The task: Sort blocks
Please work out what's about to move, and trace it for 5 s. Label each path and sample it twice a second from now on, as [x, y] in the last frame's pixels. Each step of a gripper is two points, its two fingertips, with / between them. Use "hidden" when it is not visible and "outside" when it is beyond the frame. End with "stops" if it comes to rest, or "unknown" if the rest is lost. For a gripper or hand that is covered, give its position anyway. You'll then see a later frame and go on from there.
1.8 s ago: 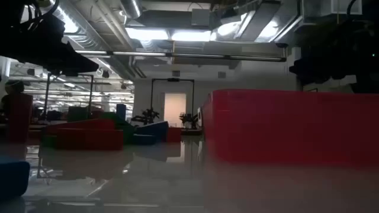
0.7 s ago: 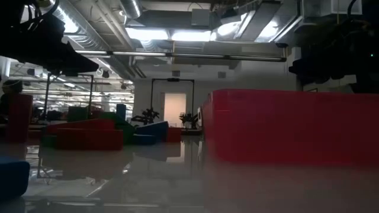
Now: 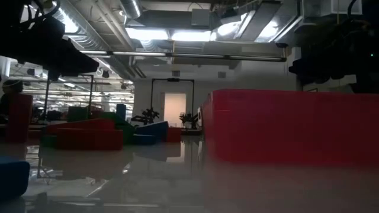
tall blue block: [121, 121] [121, 121] [121, 121] [121, 121] [121, 121] [121, 121] [120, 121] [135, 116] [150, 111] [206, 76] [243, 86]
long red block: [81, 130] [81, 130] [81, 130] [81, 130] [81, 130] [81, 130] [81, 130] [81, 130] [81, 130] [85, 133] [87, 135]
small red cube: [174, 135] [174, 135] [174, 135] [174, 135] [174, 135] [174, 135] [174, 135] [176, 135] [178, 135] [181, 135] [183, 135]
robot's left gripper: [98, 69]/[99, 66] [105, 44]/[104, 40] [129, 32]/[131, 26] [123, 55]/[130, 50] [120, 88]/[128, 86] [118, 100]/[126, 100] [116, 107]/[124, 106] [119, 110]/[124, 110] [149, 95]/[151, 94] [199, 47]/[201, 44] [234, 66]/[236, 60]

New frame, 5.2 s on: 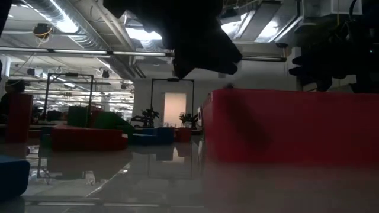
tall blue block: [246, 118] [266, 148] [269, 154] stops
narrow red block: [95, 123] [95, 123] [95, 123] [95, 123] [95, 123] [95, 122] [127, 101] [191, 76] hidden hidden hidden
robot's left gripper: [235, 70]/[238, 62] [199, 72]/[206, 60] [105, 82]/[115, 80] [96, 103]/[107, 103] [91, 118]/[102, 118] [97, 122]/[101, 122] [124, 103]/[126, 103] [199, 72]/[200, 70] [230, 78]/[233, 73] [199, 70]/[202, 63] [129, 77]/[127, 71]

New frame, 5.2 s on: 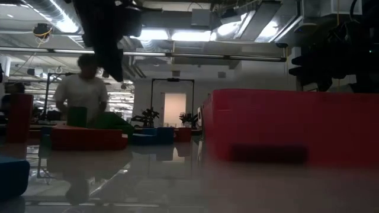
tall green block: [78, 122] [78, 122] [78, 122] [78, 122] [78, 122] [78, 122] [78, 122] [77, 121] [87, 113] [117, 93] [152, 70]
robot's left gripper: [120, 82]/[119, 76] [95, 87]/[91, 83] [95, 89]/[93, 85] [88, 103]/[84, 100] [85, 103]/[81, 100] [85, 103]/[82, 100] [85, 103]/[82, 100] [83, 110]/[80, 109] [80, 118]/[76, 118] [86, 108]/[84, 106] [161, 67]/[162, 64]

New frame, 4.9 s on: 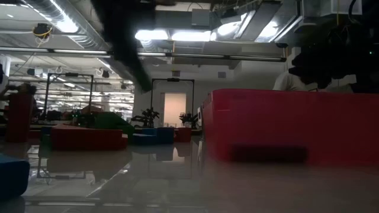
tall green block: [140, 77] [193, 50] [212, 64] hidden hidden hidden hidden hidden hidden hidden hidden
blue rectangular block: [150, 134] [150, 134] [150, 134] [150, 134] [150, 134] [150, 134] [150, 134] [150, 134] [175, 84] [233, 26] hidden
robot's left gripper: [145, 72]/[145, 68] [192, 46]/[194, 43] [210, 60]/[213, 54] [216, 93]/[223, 83] [196, 66]/[199, 51] [161, 93]/[160, 90] [156, 122]/[152, 123] [147, 136]/[146, 137] [159, 68]/[159, 67] [227, 21]/[227, 17] [241, 86]/[245, 77]
robot's right gripper: [295, 58]/[292, 66] [294, 58]/[292, 67] [293, 57]/[292, 69] [293, 57]/[292, 69] [293, 57]/[292, 69] [292, 58]/[292, 70] [292, 58]/[292, 70] [292, 58]/[292, 70] [293, 47]/[292, 60] [298, 15]/[294, 28] outside/[269, 3]

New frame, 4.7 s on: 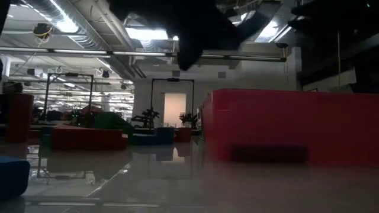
green rectangular block: [111, 122] [111, 122] [111, 122] [111, 122] [111, 122] [111, 123] [110, 123] [108, 123] [133, 105] [179, 71] [199, 53]
green hexagonal block: [122, 134] [122, 134] [122, 134] [122, 134] [122, 134] [122, 134] [123, 132] [124, 130] [156, 139] [176, 145] [176, 145]
robot's left gripper: [239, 50]/[240, 44] [240, 86]/[248, 70] [181, 51]/[190, 32] [122, 84]/[131, 78] [111, 105]/[121, 101] [115, 115]/[125, 111] [109, 123]/[118, 119] [107, 131]/[115, 128] [124, 115]/[124, 114] [191, 69]/[191, 69] [199, 56]/[199, 56]
robot's right gripper: [293, 1]/[289, 14] outside/[253, 10] [236, 20]/[231, 31] [236, 21]/[231, 32] [236, 22]/[231, 33] [237, 24]/[232, 35] [237, 24]/[232, 35] [237, 24]/[232, 35] [237, 23]/[232, 34] [235, 18]/[230, 30] [213, 26]/[211, 35]

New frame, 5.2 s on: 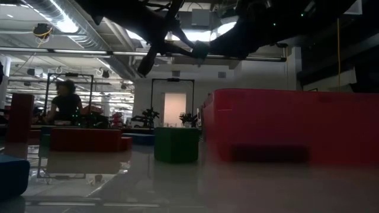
green rectangular block: [200, 50] [201, 48] [201, 47] [201, 44] [202, 53] [221, 95] hidden hidden hidden hidden hidden
robot's left gripper: [200, 54]/[200, 54] [200, 52]/[200, 52] [200, 52]/[201, 51] [199, 54]/[202, 48] [193, 58]/[200, 45] [186, 47]/[192, 32] [194, 50]/[197, 32] [168, 88]/[170, 63] [172, 71]/[173, 48] [173, 100]/[183, 89] [166, 109]/[189, 90]
robot's right gripper: [209, 38]/[209, 45] [204, 38]/[202, 45] [201, 37]/[200, 41] [201, 38]/[200, 40] [203, 49]/[203, 51] [222, 86]/[222, 87] [229, 96]/[230, 96] [229, 97]/[232, 98] stops

